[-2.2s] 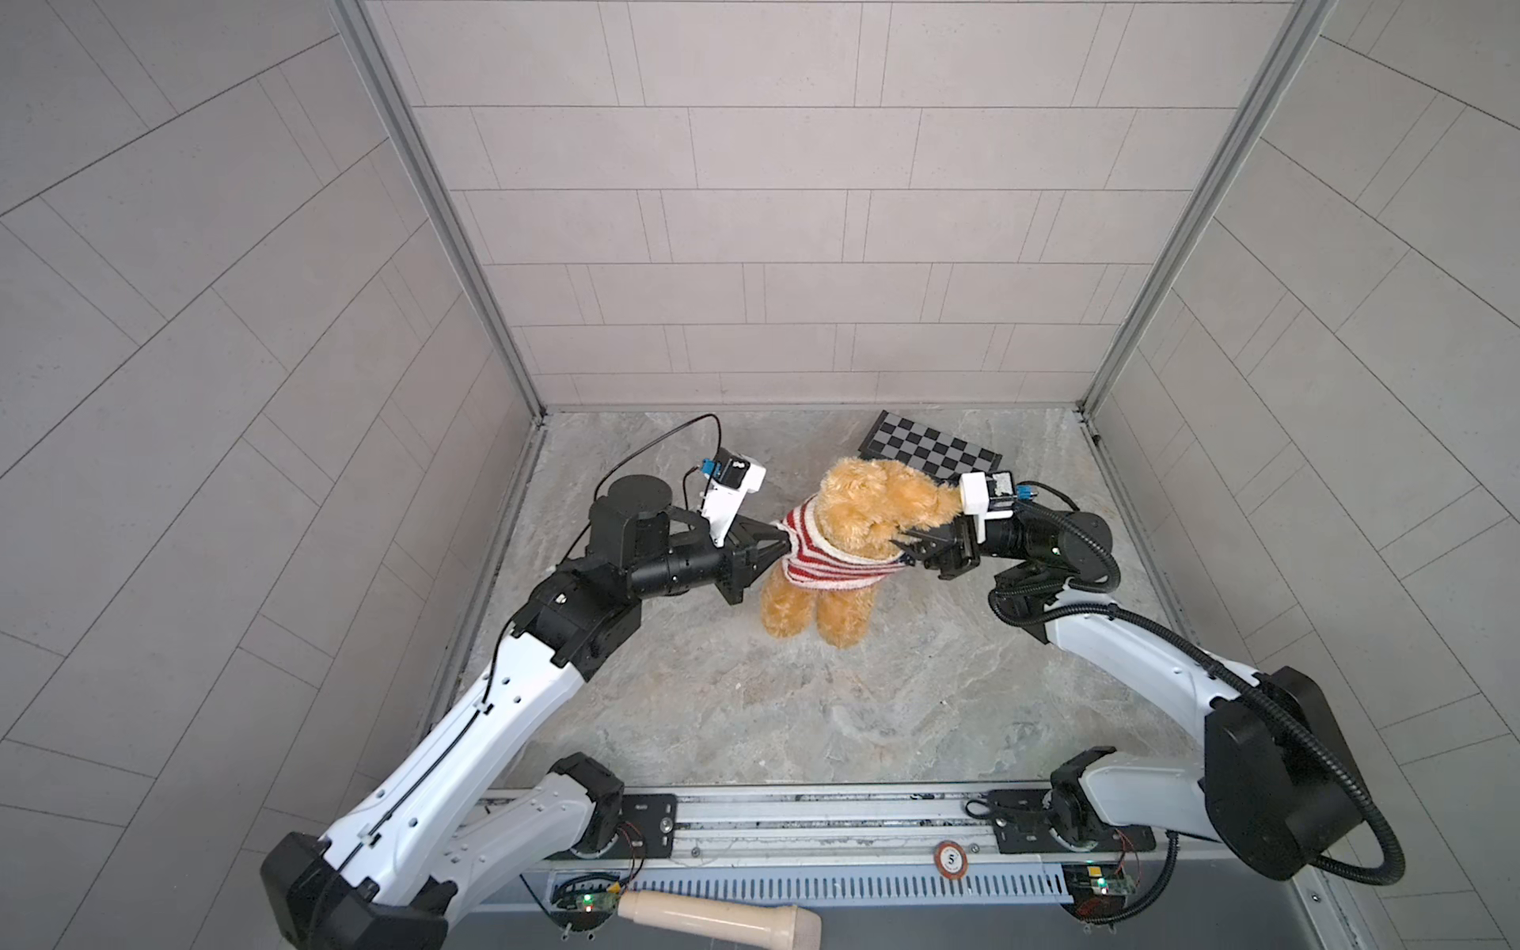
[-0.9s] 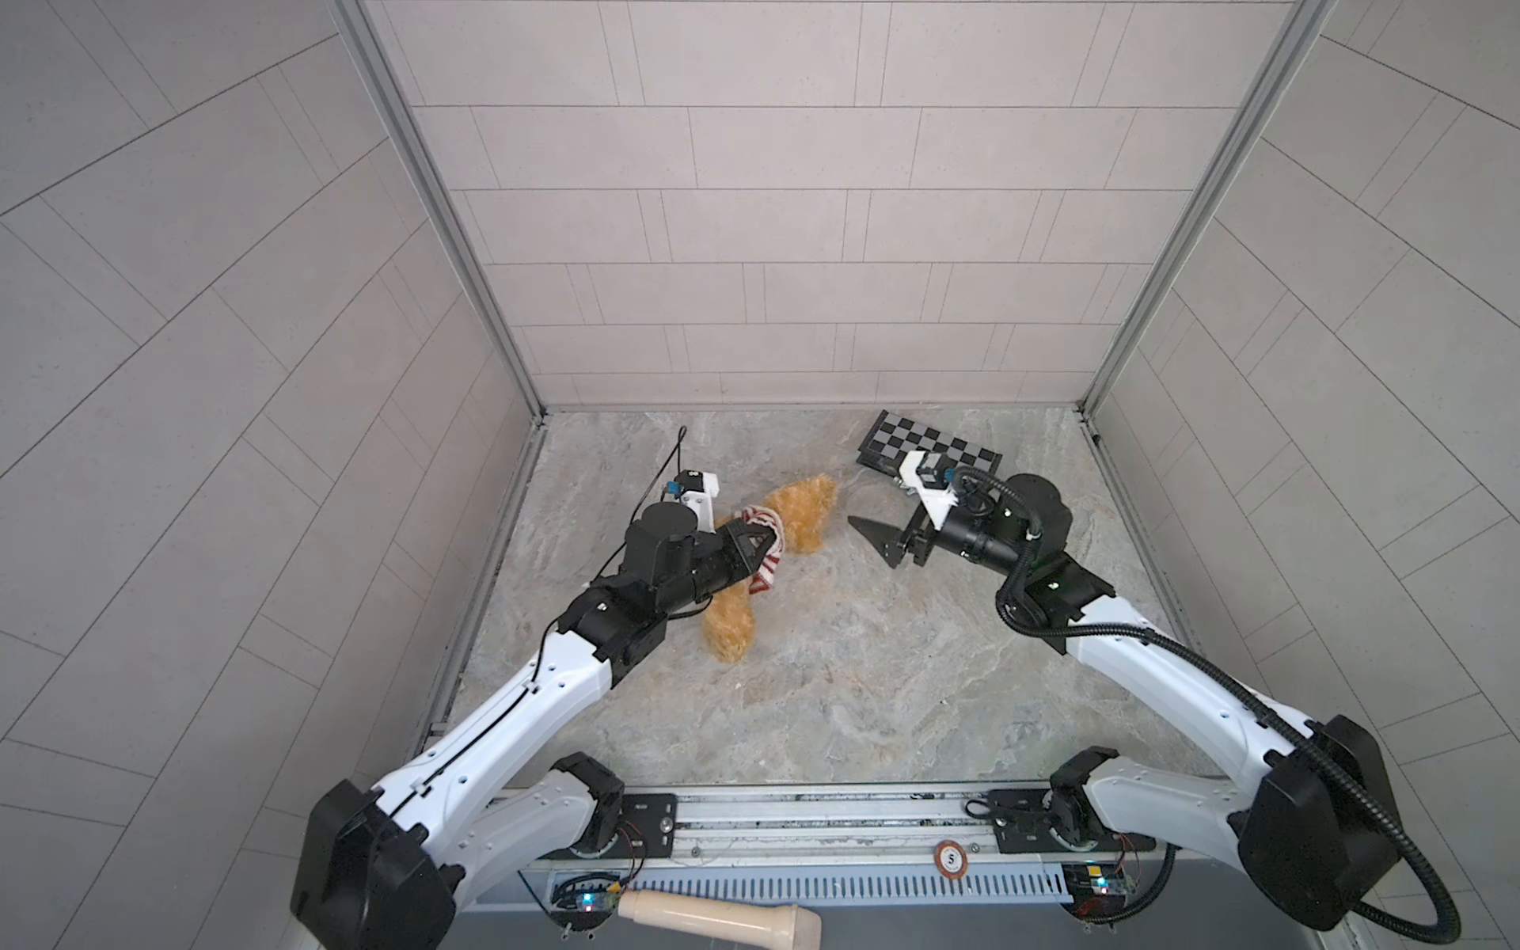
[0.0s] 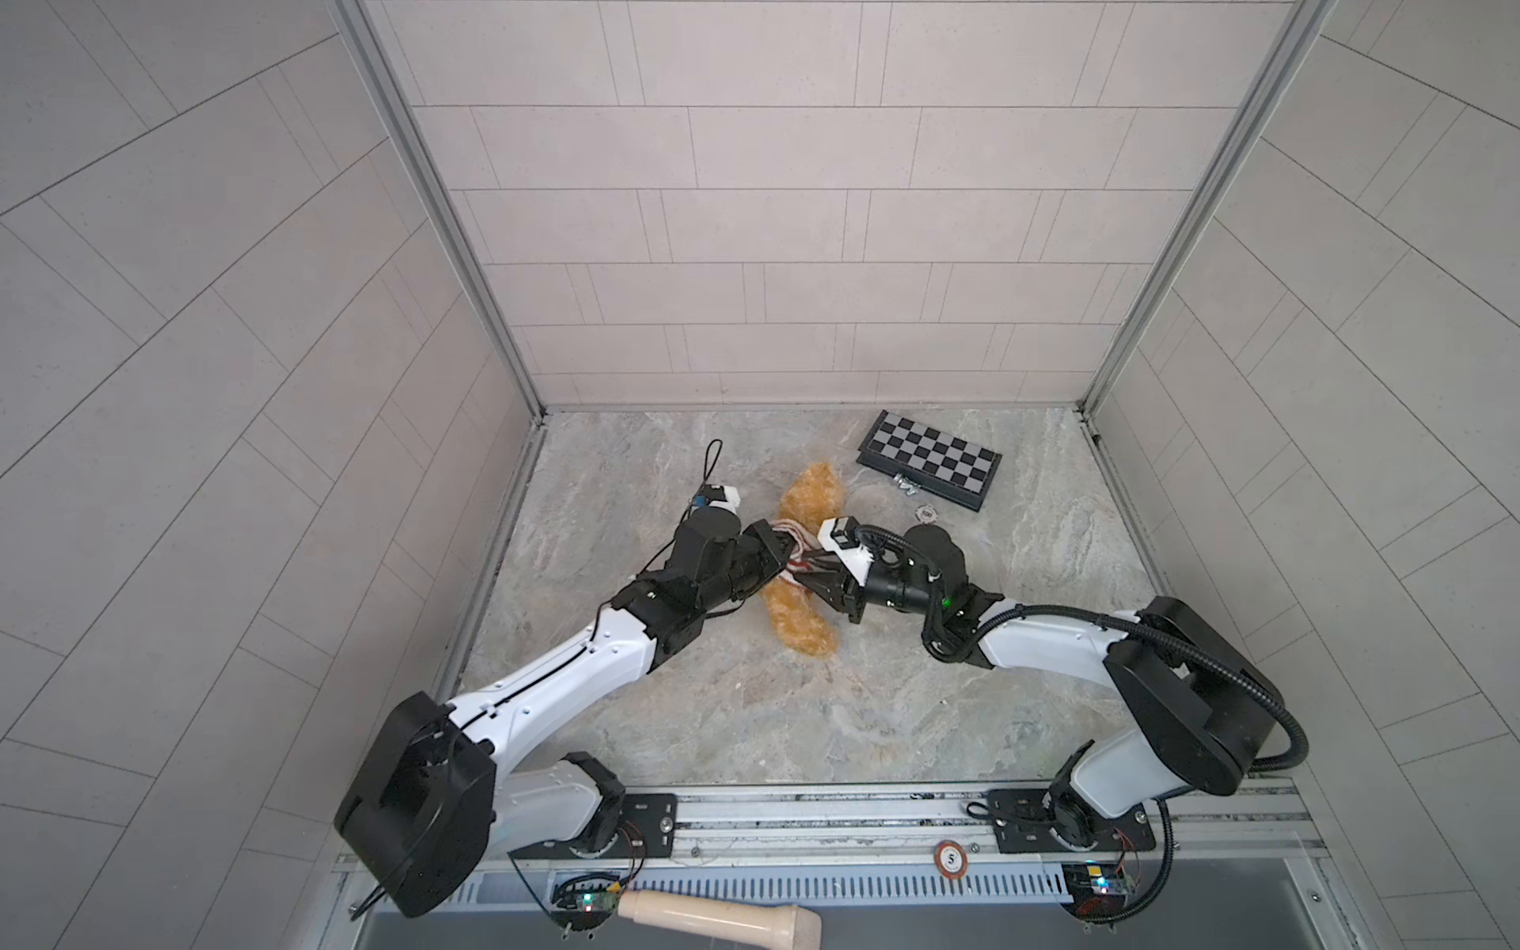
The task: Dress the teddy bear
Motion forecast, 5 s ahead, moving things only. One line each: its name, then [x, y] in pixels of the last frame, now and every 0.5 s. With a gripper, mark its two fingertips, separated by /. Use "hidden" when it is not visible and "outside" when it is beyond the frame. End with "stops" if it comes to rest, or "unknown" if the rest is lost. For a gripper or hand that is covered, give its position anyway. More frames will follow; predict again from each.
brown teddy bear: [798, 556] [801, 554] [807, 556] [805, 568] [803, 608] [807, 610] [801, 608] [794, 606] [795, 614] [822, 567] [837, 562]
red and white striped sweater: [791, 551] [796, 550] [802, 553] [800, 565] [803, 596] [805, 603] [802, 600] [798, 596] [794, 603] [816, 558] [832, 557]
left gripper: [793, 541]/[791, 549] [795, 542]/[792, 549] [793, 548]/[791, 555] [791, 558]/[791, 565] [793, 579]/[791, 584] [803, 587]/[800, 594] [804, 584]/[802, 591] [805, 582]/[803, 589] [798, 586]/[796, 593] [828, 547]/[827, 554] [824, 546]/[824, 553]
right gripper: [791, 572]/[800, 556] [804, 564]/[808, 558] [821, 559]/[823, 554] [829, 563]/[831, 558] [829, 603]/[841, 572] [834, 577]/[855, 534] [826, 584]/[839, 558] [818, 591]/[823, 583] [837, 574]/[839, 558] [892, 546]/[919, 524] [917, 533]/[955, 516]

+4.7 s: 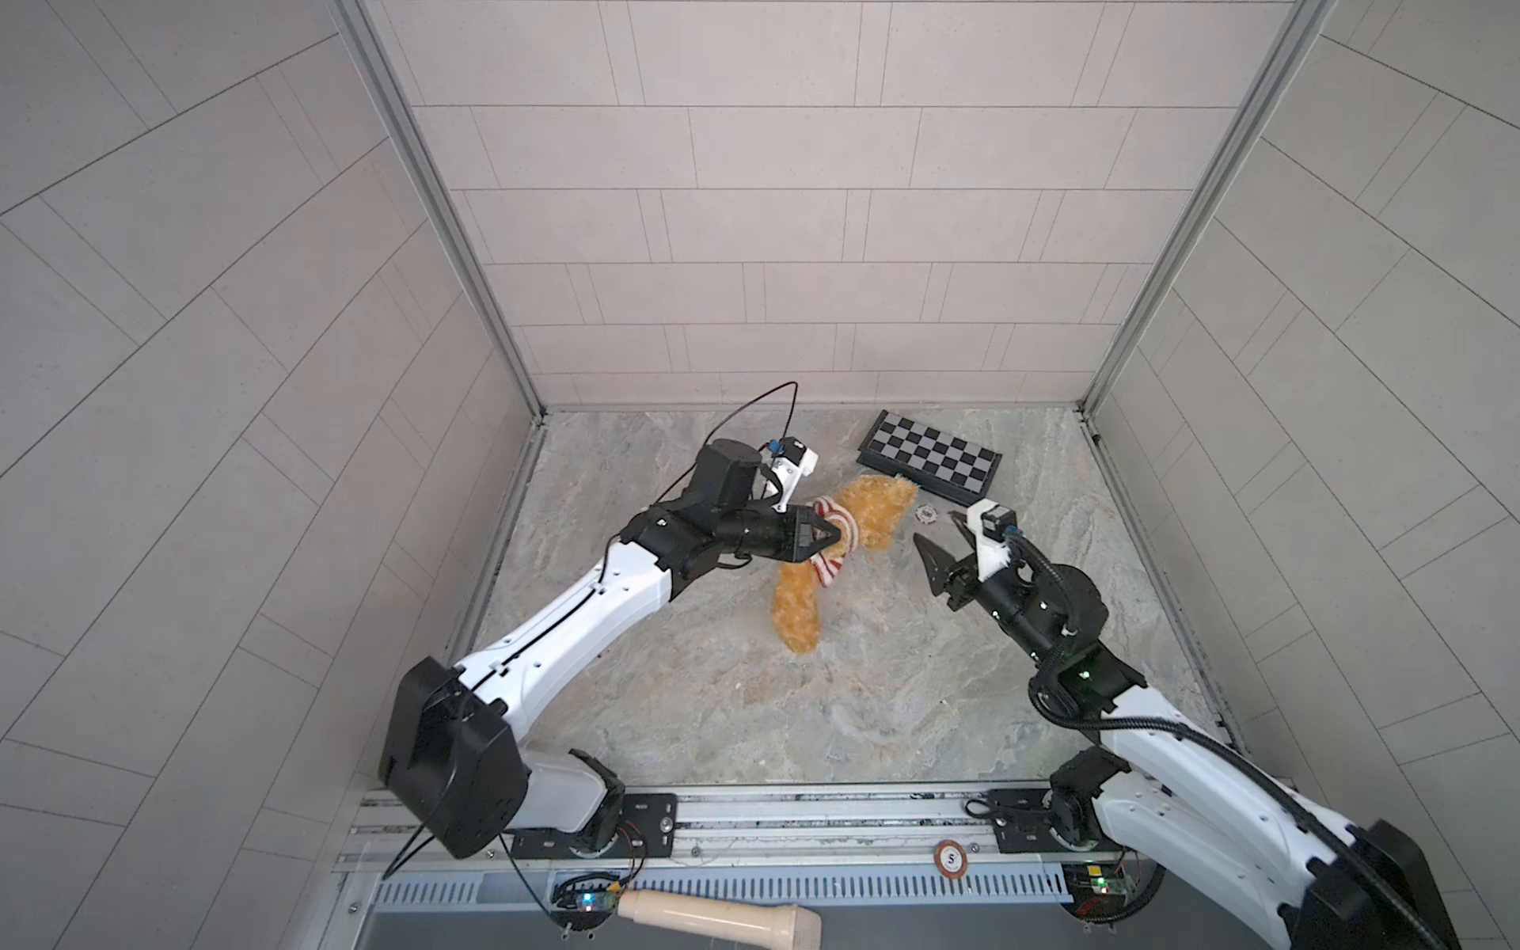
brown teddy bear: [834, 546] [840, 572] [843, 584] [832, 576] [816, 558] [805, 560] [795, 560] stops
red and white striped sweater: [826, 539] [836, 568] [842, 582] [840, 576] [834, 567] [820, 566] stops
left gripper: [841, 530]/[841, 537] [813, 557]/[813, 564] [838, 576]/[836, 586] [861, 576]/[857, 588] [826, 560]/[823, 572] [810, 560]/[807, 571] [793, 559]/[791, 569] [788, 558]/[786, 569] [802, 565]/[800, 575] stops
right gripper: [914, 534]/[952, 511] [919, 533]/[957, 520] [918, 548]/[945, 541] [910, 572]/[923, 565] [881, 575]/[895, 567] [845, 575]/[858, 566] [811, 578]/[825, 567] [837, 570]/[855, 558] [869, 560]/[880, 553] [857, 563]/[865, 556] [837, 558]/[844, 553]

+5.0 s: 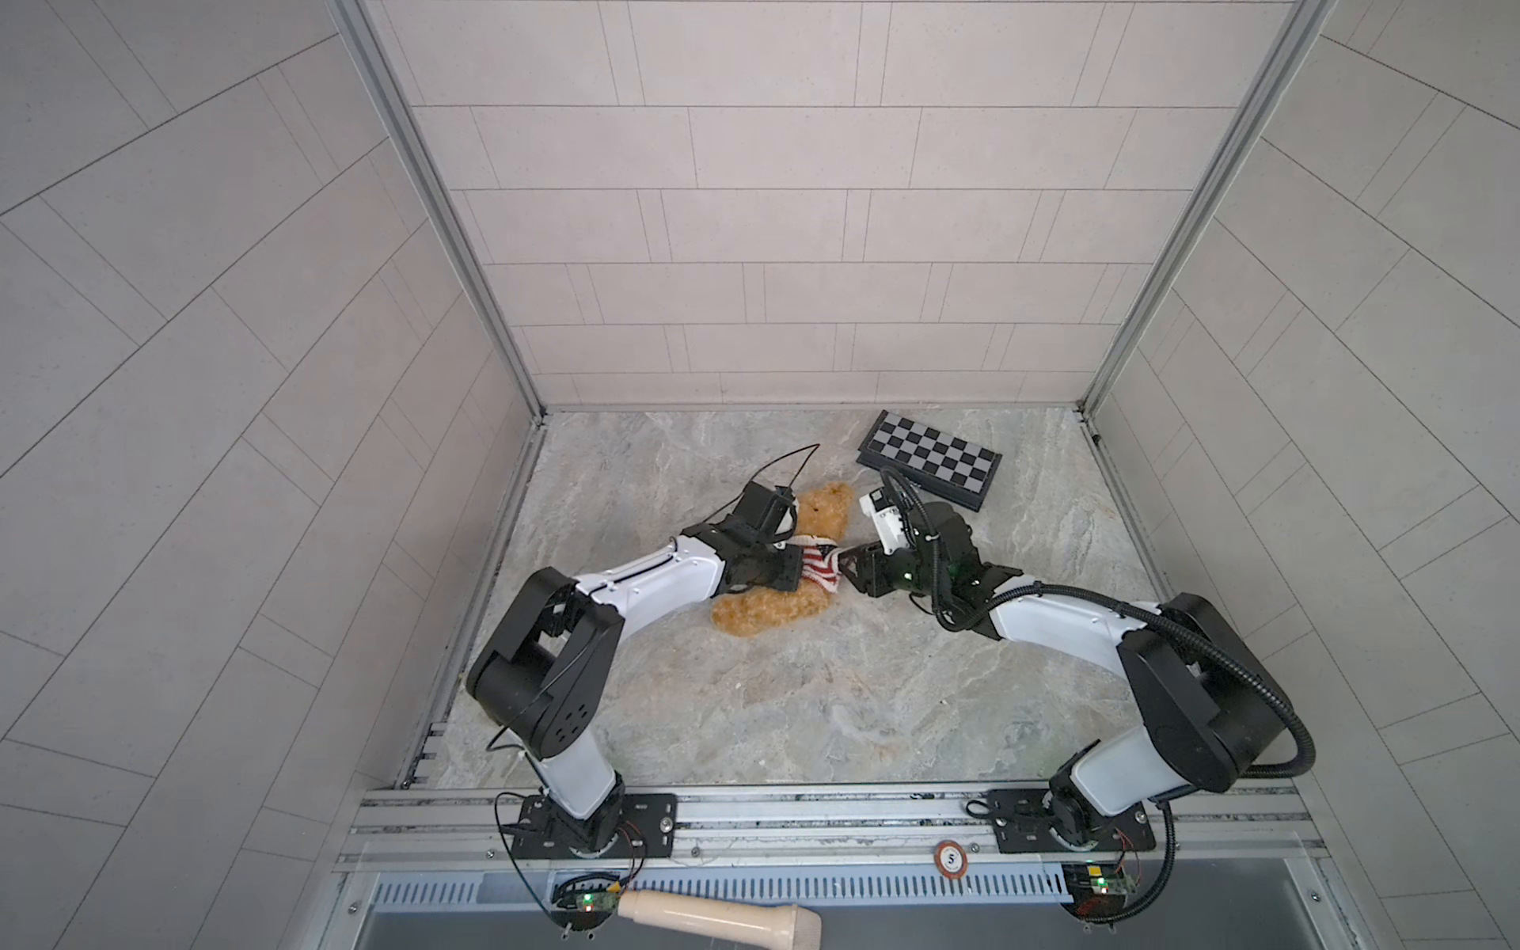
brown teddy bear: [791, 565] [791, 565] [792, 565] [797, 562] [808, 557] [821, 550] [833, 544] [841, 543] stops
left gripper: [807, 565]/[805, 575] [807, 565]/[805, 575] [816, 570]/[813, 579] [845, 585]/[841, 595] [833, 579]/[831, 589] [821, 577]/[818, 588] [808, 575]/[806, 587] [804, 575]/[801, 586] [814, 578]/[812, 587] [841, 576]/[839, 586] [842, 569]/[839, 579]

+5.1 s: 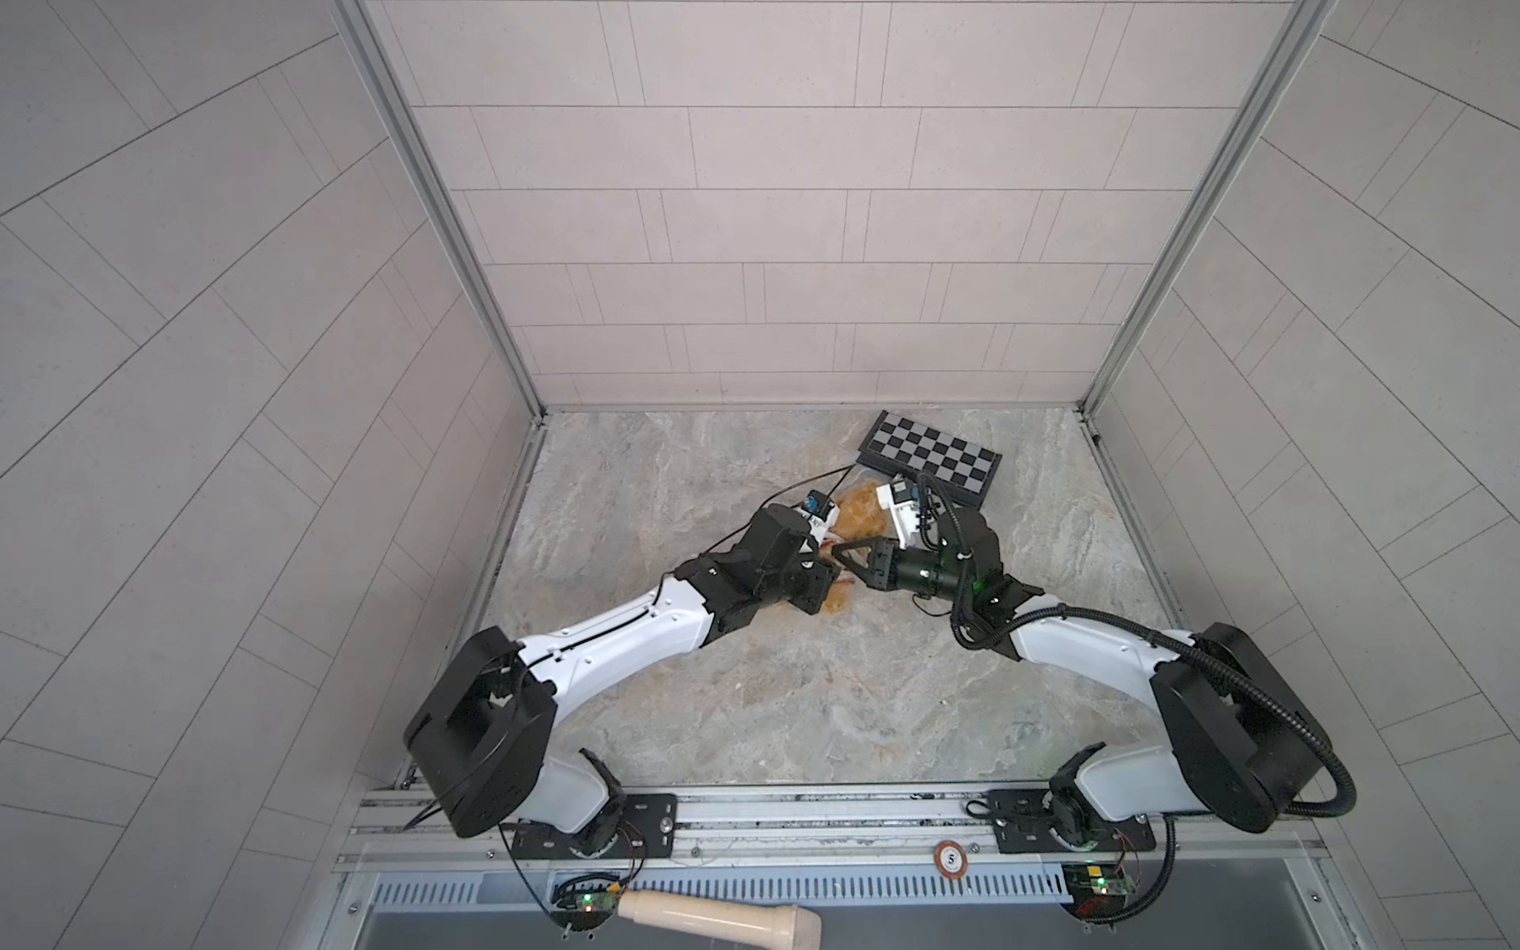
brown teddy bear: [846, 544] [822, 562] [821, 573] [818, 573] [813, 575] [808, 574] [797, 566] [790, 586] [798, 599] [810, 595] [822, 592]
left gripper: [841, 568]/[838, 577] [841, 568]/[838, 577] [845, 566]/[842, 573] [834, 556]/[834, 563] [831, 556]/[831, 563] [826, 546]/[826, 553] [813, 528]/[813, 536] [813, 552]/[813, 560] [823, 566]/[822, 573] [836, 562]/[835, 571] [850, 559]/[848, 568]
right gripper: [831, 551]/[836, 546] [829, 551]/[834, 546] [833, 549]/[837, 544] [858, 581]/[873, 563] [862, 582]/[872, 570] [870, 583]/[875, 578] [867, 606]/[874, 595] [839, 600]/[855, 578] [844, 579]/[865, 556] [861, 568]/[885, 548] [878, 556]/[905, 541]

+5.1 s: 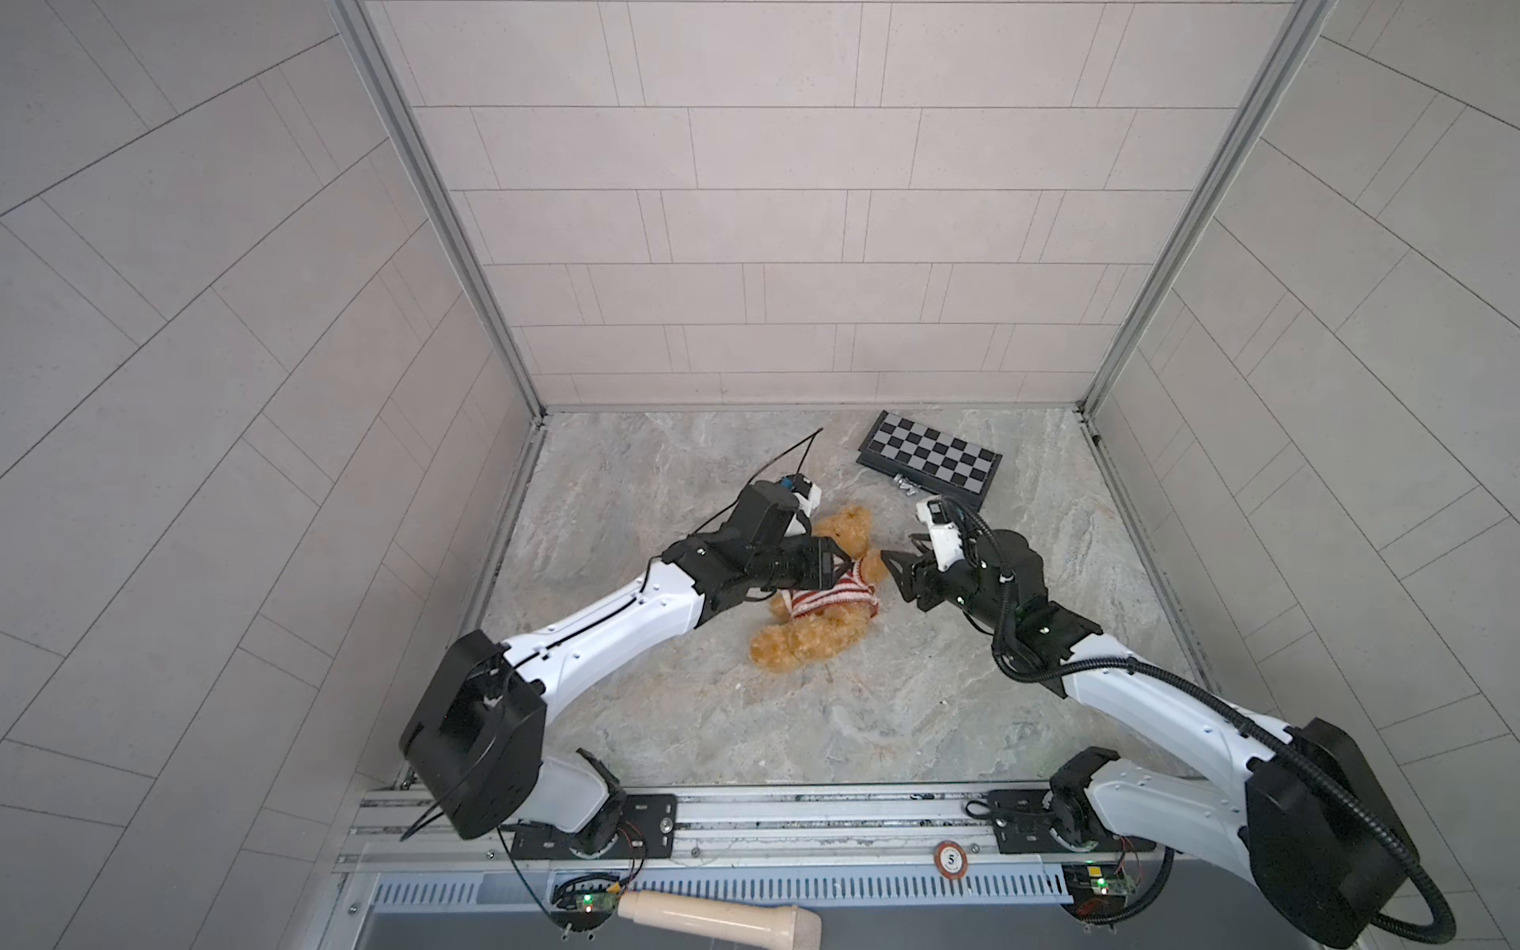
brown teddy bear: [824, 591] [826, 591] [832, 593] [820, 583] [803, 569] [786, 556] [798, 565] [805, 563] [826, 572] [843, 556] [841, 556]
red and white striped sweater: [829, 589] [831, 589] [837, 591] [822, 582] [802, 570] [781, 558] [798, 565] [803, 560] [817, 575] [838, 560] [834, 560]
left gripper: [853, 558]/[850, 568] [849, 568]/[844, 578] [831, 566]/[828, 576] [805, 546]/[803, 554] [778, 521]/[777, 529] [751, 496]/[751, 503] [769, 492]/[769, 499] [779, 489]/[779, 496] [743, 475]/[746, 484] [774, 513]/[774, 520] [781, 506]/[779, 511]
right gripper: [881, 553]/[910, 539] [865, 569]/[888, 559] [879, 584]/[893, 576] [864, 568]/[876, 561] [839, 545]/[851, 538] [815, 522]/[826, 515] [829, 537]/[841, 522] [836, 530]/[848, 518] [857, 537]/[872, 522] [872, 511]/[886, 496] [869, 518]/[886, 499]

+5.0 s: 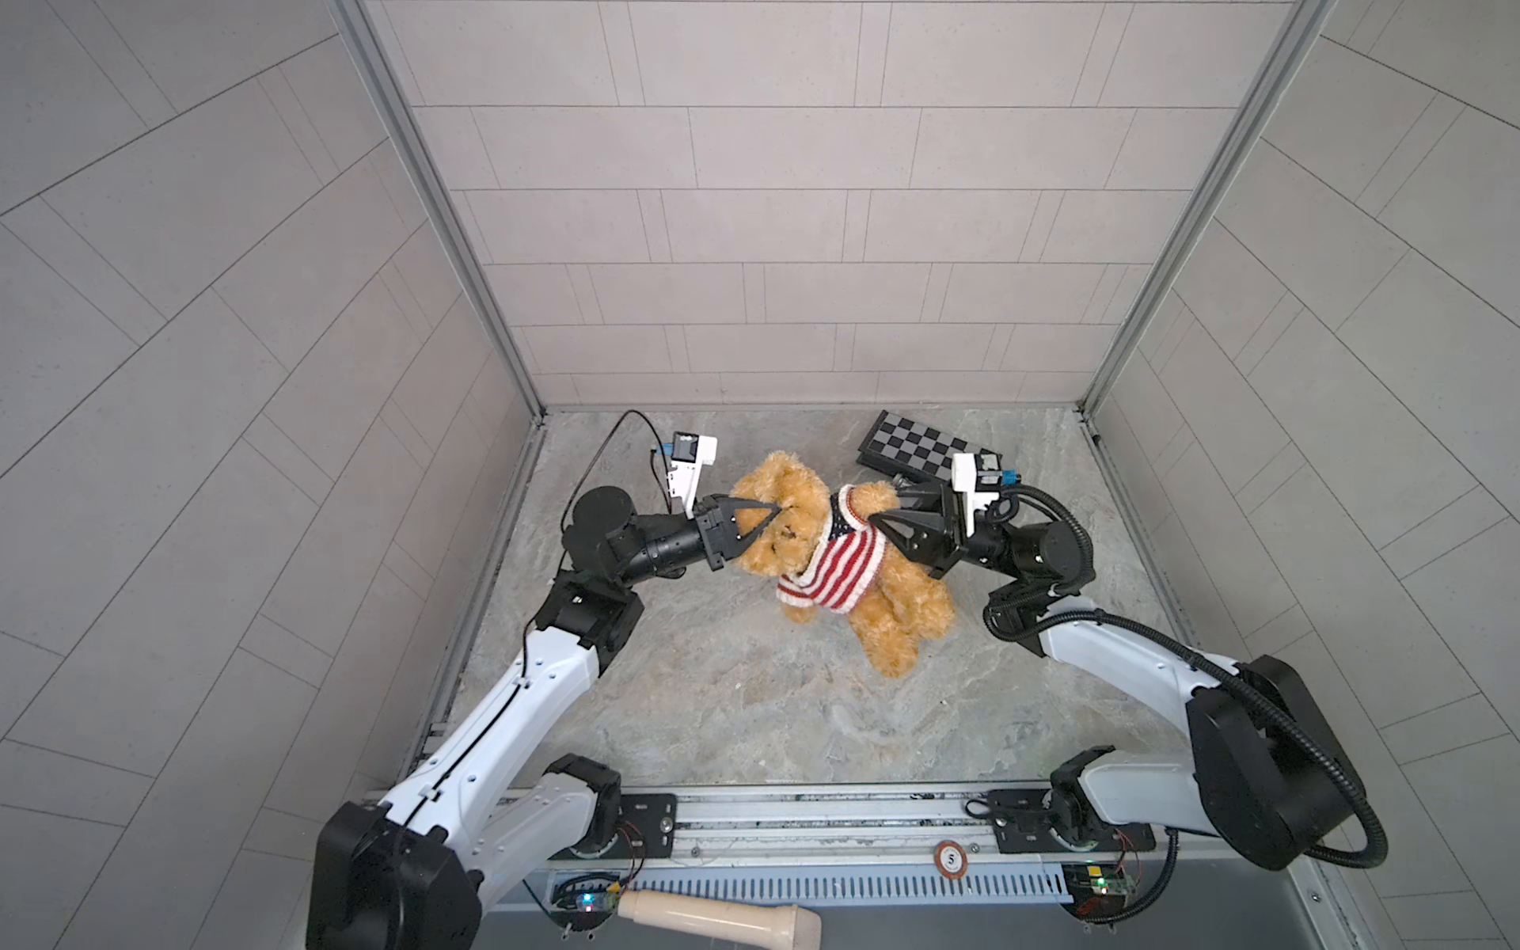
brown teddy bear: [841, 556] [805, 549] [805, 564] [804, 566] [801, 567] [798, 570] [796, 569] [789, 556] [787, 544] stops
red and white striped sweater: [834, 560] [800, 553] [796, 571] [797, 573] [797, 574] [794, 579] [791, 578] [784, 563] stops
right gripper: [869, 518]/[886, 499] [857, 570]/[869, 527] [849, 568]/[861, 551] [857, 563]/[866, 556] [861, 566]/[868, 560] [868, 564]/[884, 539] [849, 557]/[865, 519] [838, 525]/[853, 499] [789, 541]/[821, 483] [762, 548]/[790, 485] [755, 553]/[784, 492]

